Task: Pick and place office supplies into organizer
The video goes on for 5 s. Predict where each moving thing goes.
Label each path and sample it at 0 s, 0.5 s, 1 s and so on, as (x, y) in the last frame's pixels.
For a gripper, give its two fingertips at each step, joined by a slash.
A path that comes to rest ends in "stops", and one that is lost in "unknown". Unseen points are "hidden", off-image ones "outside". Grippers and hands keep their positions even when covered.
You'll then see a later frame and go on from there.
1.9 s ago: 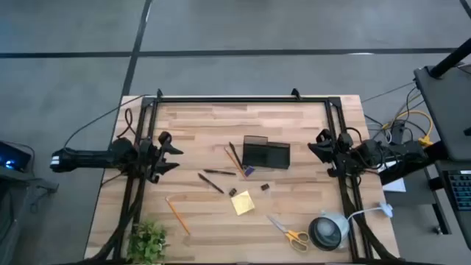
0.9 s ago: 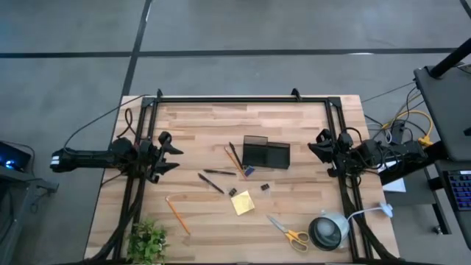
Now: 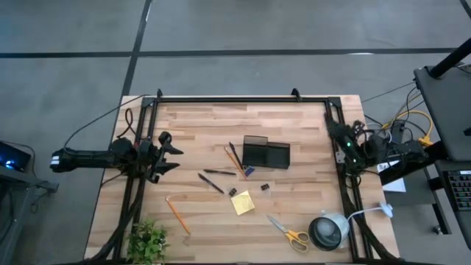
robot's right gripper: (324, 114)/(324, 114) (288, 142)/(288, 142) (296, 165)/(296, 165) (299, 212)/(299, 208) (287, 235)/(288, 226) (290, 239)/(294, 231) (295, 247)/(299, 238) (282, 231)/(285, 224) (273, 224)/(275, 216) (299, 237)/(301, 228) (293, 242)/(295, 234)

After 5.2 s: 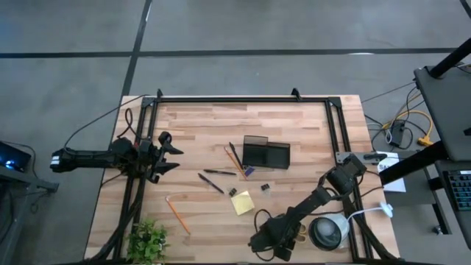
yellow-handled scissors: (287, 232) (286, 230) (286, 230) (286, 231) (285, 231) (270, 208) (252, 178) (239, 145) (247, 112) (236, 131) (204, 130)
robot's right gripper: (295, 242)/(297, 234) (292, 245)/(294, 237) (295, 240)/(297, 232) (296, 241)/(299, 233) (296, 236)/(296, 233) (271, 207)/(270, 205) (253, 178)/(252, 176) (247, 138)/(246, 137) (263, 104)/(262, 102) (238, 156)/(240, 154) (195, 136)/(195, 136)

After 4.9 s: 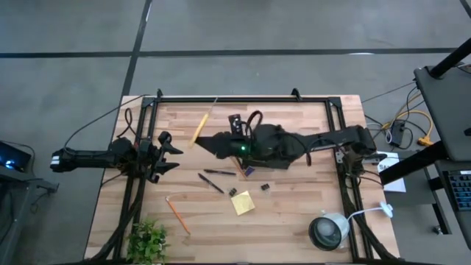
yellow-handled scissors: (202, 127) (216, 140) (237, 143) (243, 137) (248, 137) (251, 137) (249, 139) stops
robot's right gripper: (193, 136)/(194, 136) (208, 150)/(207, 151) (233, 137)/(230, 139) (240, 130)/(238, 132) (247, 125)/(244, 127) (250, 130)/(246, 134) (248, 126)/(243, 131) (241, 146)/(239, 146) (264, 183)/(266, 176) (271, 197)/(270, 189) (269, 194)/(268, 187)

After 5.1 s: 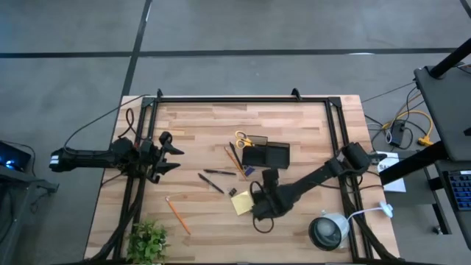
robot's right gripper: (268, 192)/(267, 185) (268, 190)/(266, 186) (266, 185)/(266, 185) (266, 165)/(266, 165) (255, 159)/(255, 159) (248, 164)/(248, 158) (248, 178)/(245, 173) (246, 174)/(242, 170) (245, 171)/(245, 170) (245, 169)/(245, 169) (242, 151)/(242, 151)

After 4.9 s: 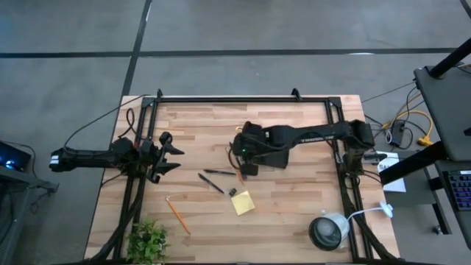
yellow-handled scissors: (247, 137) (249, 131) (249, 127) stops
robot's right gripper: (242, 153)/(242, 153) (250, 143)/(250, 143) (254, 164)/(252, 160) (236, 179)/(242, 172) (237, 173)/(245, 167) (238, 171)/(246, 166) (241, 174)/(248, 169) (241, 179)/(248, 175) (239, 176)/(244, 173) (242, 174)/(244, 172) (245, 151)/(246, 150)

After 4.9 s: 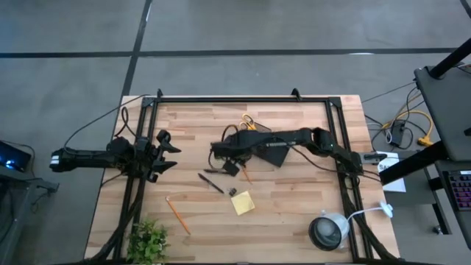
robot's right gripper: (242, 156)/(243, 154) (252, 145)/(254, 143) (252, 155)/(254, 147) (236, 192)/(233, 184) (232, 193)/(228, 186) (232, 193)/(228, 186) (230, 193)/(229, 191) (232, 193)/(231, 191) (232, 167)/(232, 167) (255, 148)/(255, 148) (256, 145)/(256, 144)

